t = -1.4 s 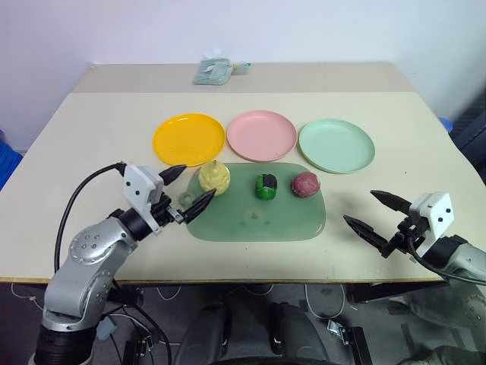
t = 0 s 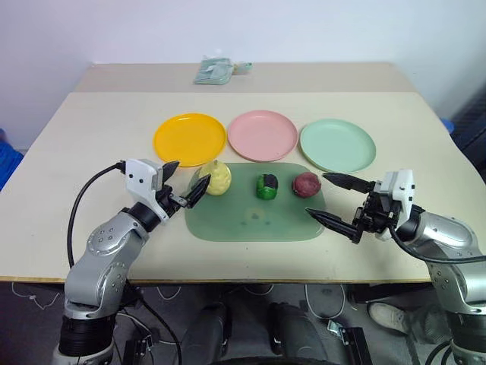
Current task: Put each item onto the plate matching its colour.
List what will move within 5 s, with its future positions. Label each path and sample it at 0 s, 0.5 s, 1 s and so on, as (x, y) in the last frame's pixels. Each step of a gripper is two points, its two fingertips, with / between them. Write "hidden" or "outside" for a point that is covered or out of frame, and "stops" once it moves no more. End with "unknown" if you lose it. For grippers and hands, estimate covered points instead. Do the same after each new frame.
pale yellow round vegetable: (214, 178) (203, 164) (189, 147) (179, 131) (192, 119) (197, 122) (202, 123) (205, 123) (205, 123) (205, 123) (198, 123)
green vegetable with black patch: (267, 186) (267, 186) (267, 186) (267, 186) (267, 186) (267, 186) (267, 186) (267, 186) (267, 184) (286, 121) (316, 130)
yellow plate: (190, 139) (189, 138) (188, 136) (189, 134) (187, 134) (187, 135) (187, 135) (187, 135) (187, 135) (187, 135) (179, 136)
left gripper: (179, 161)/(210, 174) (174, 153)/(202, 160) (168, 138)/(193, 140) (165, 122)/(187, 120) (171, 117)/(193, 109) (189, 136)/(216, 143) (191, 175)/(210, 200) (188, 209)/(198, 249) (192, 206)/(203, 246) (196, 200)/(210, 240) (196, 195)/(212, 234)
right gripper: (322, 175)/(305, 208) (320, 170)/(302, 204) (320, 167)/(301, 201) (320, 163)/(299, 197) (321, 163)/(299, 196) (303, 163)/(282, 195) (282, 170)/(266, 198) (264, 176)/(252, 199) (263, 174)/(258, 192) (284, 111)/(279, 129) (316, 118)/(300, 132)

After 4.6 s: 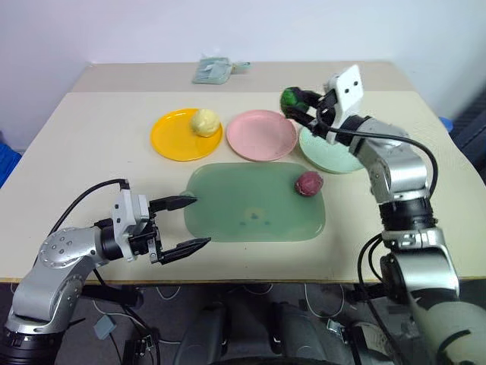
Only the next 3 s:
green vegetable with black patch: (292, 100) (322, 137) (327, 142) stops
reddish purple round vegetable: (309, 183) (301, 181) (306, 182) (306, 180) (299, 171) (266, 137) (256, 123)
yellow plate: (187, 135) (177, 136) stops
left gripper: (197, 198)/(211, 239) (196, 195)/(212, 233) (200, 198)/(214, 237) (204, 195)/(217, 234) (200, 190)/(215, 225) (175, 159)/(202, 179) (166, 154)/(197, 170)
right gripper: (292, 90)/(286, 109) (322, 125)/(304, 138) (324, 119)/(302, 140) (315, 152)/(297, 168) (302, 162)/(286, 177) (271, 130)/(252, 143) (270, 121)/(246, 138)

